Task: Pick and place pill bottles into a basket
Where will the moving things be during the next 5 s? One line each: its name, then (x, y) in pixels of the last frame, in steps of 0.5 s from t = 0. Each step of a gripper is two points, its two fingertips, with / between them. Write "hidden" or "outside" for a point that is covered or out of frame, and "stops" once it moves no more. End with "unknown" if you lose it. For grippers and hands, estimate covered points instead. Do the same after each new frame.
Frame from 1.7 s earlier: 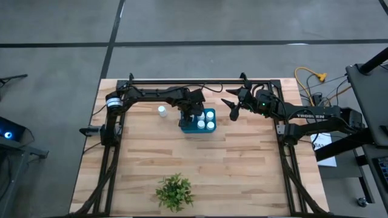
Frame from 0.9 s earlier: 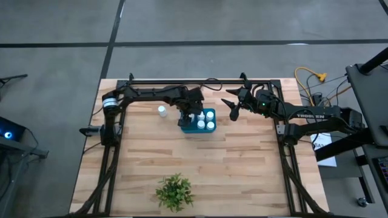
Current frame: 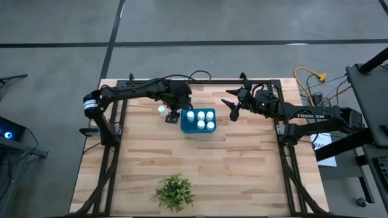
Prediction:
white pill bottle: (162, 111) (162, 111) hidden hidden hidden (162, 111) (162, 111) (161, 111) (161, 112) (165, 114) (174, 121)
robot's left gripper: (183, 104)/(181, 114) (173, 102)/(171, 112) (168, 99)/(167, 108) (165, 103)/(164, 111) (165, 102)/(164, 111) (165, 103)/(165, 112) (166, 104)/(166, 112) (165, 105)/(164, 110) (163, 108)/(163, 112) (168, 111)/(168, 116) (177, 116)/(175, 121)

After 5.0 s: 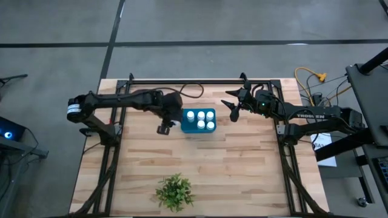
white pill bottle: (175, 122) (181, 125) (184, 124) (185, 124) (187, 124) stops
robot's left gripper: (177, 116)/(176, 122) (184, 118)/(182, 123) (188, 118)/(187, 124) (189, 117)/(187, 123) (189, 117)/(188, 122) (190, 117)/(188, 123) stops
robot's right gripper: (221, 100)/(225, 92) (221, 100)/(225, 92) (221, 101)/(225, 93) (227, 109)/(228, 100) (242, 111)/(241, 102) (248, 107)/(247, 99) (250, 105)/(249, 97) (252, 105)/(251, 97) (245, 121)/(245, 111) (251, 126)/(250, 115) (250, 126)/(248, 117)

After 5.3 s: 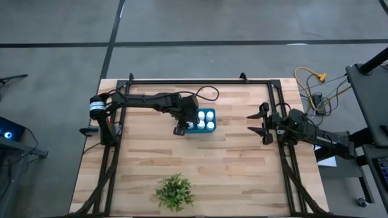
robot's left gripper: (192, 119)/(191, 124) (193, 122)/(192, 127) (194, 122)/(193, 127) (193, 122)/(191, 128) (191, 121)/(189, 127) (191, 121)/(189, 128) (191, 120)/(189, 129) (191, 115)/(189, 125) (185, 105)/(184, 117) (173, 104)/(172, 116) (161, 108)/(160, 120)

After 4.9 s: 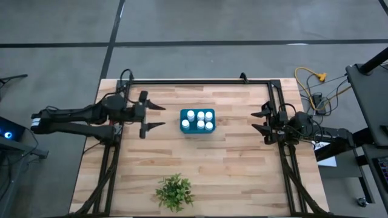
robot's left gripper: (163, 107)/(163, 119) (151, 109)/(151, 121) (143, 112)/(143, 124) (149, 118)/(148, 130) (149, 122)/(149, 127) (152, 128)/(152, 128) stops
robot's right gripper: (252, 124)/(251, 115) (252, 123)/(251, 114) (251, 123)/(251, 114) (250, 124)/(249, 115) (249, 123)/(249, 117) (246, 122)/(246, 122) (244, 125)/(244, 125) stops

